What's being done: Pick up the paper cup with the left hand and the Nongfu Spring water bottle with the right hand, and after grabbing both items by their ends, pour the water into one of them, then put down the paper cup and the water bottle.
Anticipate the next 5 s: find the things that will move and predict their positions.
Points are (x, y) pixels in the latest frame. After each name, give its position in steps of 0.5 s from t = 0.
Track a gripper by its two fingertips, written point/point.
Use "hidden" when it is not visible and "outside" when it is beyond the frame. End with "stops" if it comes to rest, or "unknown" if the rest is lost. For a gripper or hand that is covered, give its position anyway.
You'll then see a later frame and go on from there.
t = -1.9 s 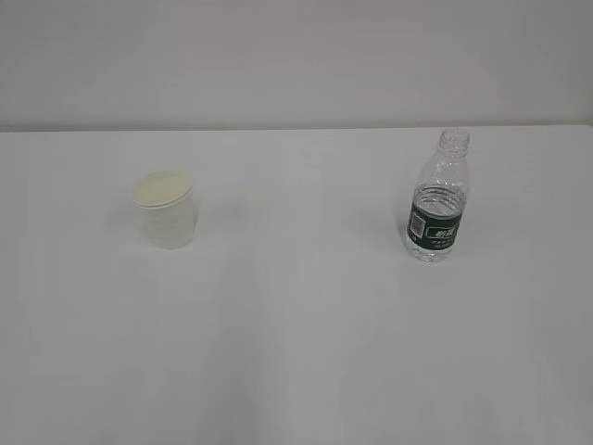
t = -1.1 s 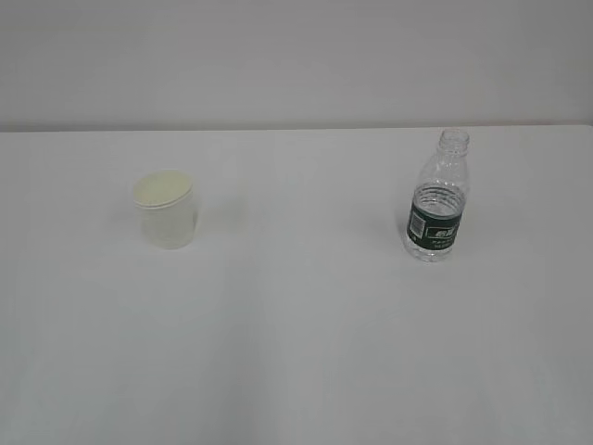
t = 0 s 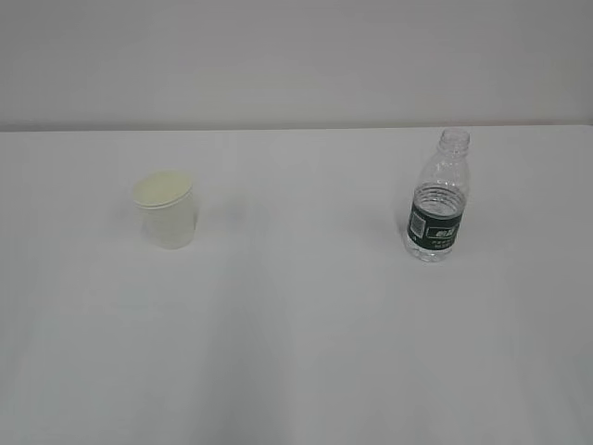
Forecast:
robot's left gripper: outside outside outside outside/(39, 137) (53, 180)/(104, 190) (92, 229)/(144, 240) (118, 221)/(166, 233) (114, 233)/(161, 243) stops
robot's right gripper: outside outside outside outside (579, 174)/outside (505, 220)/(562, 214) (472, 257)/(522, 252) (449, 254)/(496, 247) (429, 236)/(472, 228) (415, 226)/(456, 219) (408, 219)/(447, 213)

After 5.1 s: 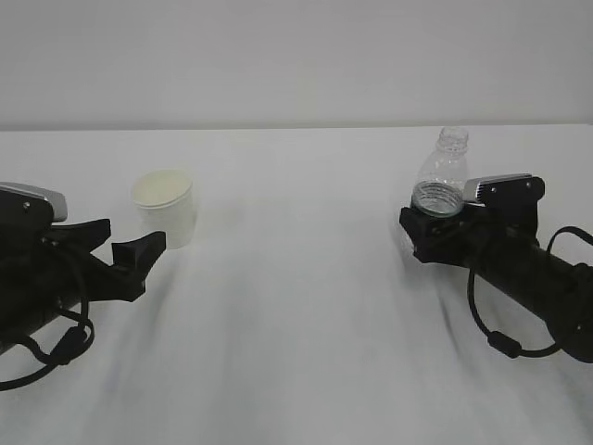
clear water bottle with green label: (438, 197) (437, 196) (439, 196) (441, 195) (440, 199) (449, 199) (454, 210) (455, 189) (456, 184) stops
robot's left gripper: (114, 229)/(159, 238) (114, 229)/(159, 239) (114, 229)/(159, 238) (114, 229)/(159, 238) (114, 229)/(159, 238) (116, 229)/(160, 239) (102, 218)/(150, 224) (125, 238)/(175, 247) (143, 228)/(190, 234) (151, 213)/(196, 217) (154, 212)/(197, 215)
robot's right gripper: (407, 218)/(447, 211) (403, 219)/(441, 213) (404, 219)/(438, 214) (404, 220)/(435, 214) (406, 221)/(434, 213) (420, 225)/(449, 215) (423, 239)/(451, 229) (421, 216)/(450, 205) stops

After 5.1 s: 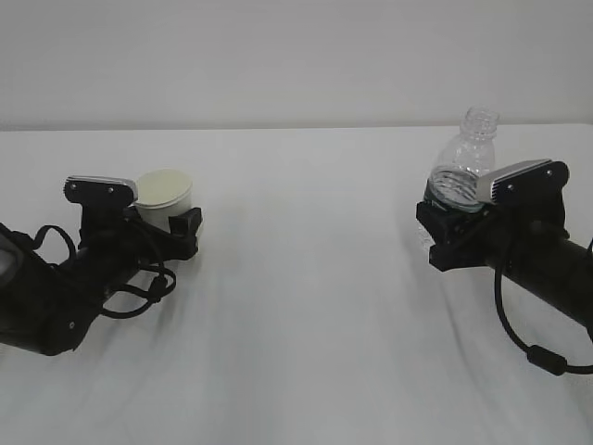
white paper cup: (166, 210) (167, 207) (192, 211) (256, 222) (305, 238) (346, 269) (350, 273) (351, 268) (356, 264) (380, 273) (386, 272)
clear water bottle with green label: (457, 183) (457, 183) (457, 183) (459, 188) (465, 205) (472, 215) (476, 214) (496, 181) (502, 188) (498, 200) (502, 208)
robot's left gripper: (153, 212)/(196, 215) (157, 210)/(191, 212) (195, 216)/(219, 223) (258, 221)/(276, 238) (312, 231)/(323, 253) (357, 266)/(367, 292) (353, 270)/(365, 294) (355, 263)/(368, 286) (359, 257)/(371, 280) (385, 268)/(396, 295) (393, 267)/(404, 295)
robot's right gripper: (423, 212)/(452, 201) (423, 212)/(452, 201) (423, 212)/(452, 201) (424, 220)/(453, 209) (432, 237)/(462, 224) (441, 244)/(471, 231) (444, 242)/(475, 228) (461, 210)/(494, 195) (470, 223)/(503, 203) (476, 234)/(505, 207) (492, 236)/(516, 203)

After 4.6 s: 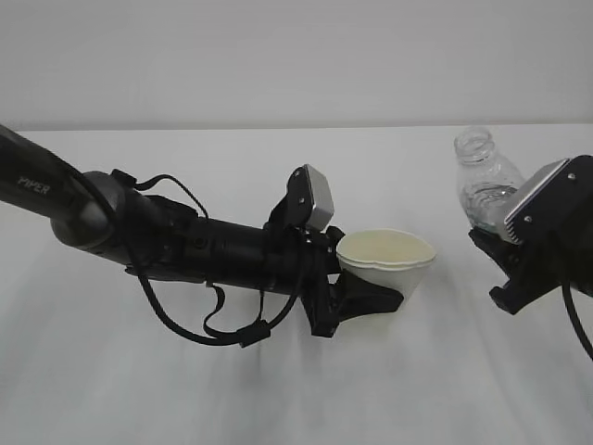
white paper cup: (383, 274) (386, 272) (390, 271) (395, 275) (397, 278) (401, 281) stops
clear water bottle with green label: (498, 201) (503, 209) (506, 215) (506, 219) (506, 220) (505, 215) (506, 212) (505, 212) (505, 210) stops
robot's left gripper: (388, 271)/(399, 298) (393, 266)/(404, 294) (397, 268)/(408, 296) (401, 270)/(411, 299) (401, 273)/(412, 302) (408, 275)/(418, 305) stops
robot's right gripper: (478, 236)/(507, 208) (494, 236)/(517, 203) (504, 236)/(521, 200) (505, 236)/(520, 199) (507, 234)/(518, 197) (509, 226)/(517, 188) (510, 219)/(517, 182) (511, 216)/(516, 179) (513, 209)/(519, 171) stops

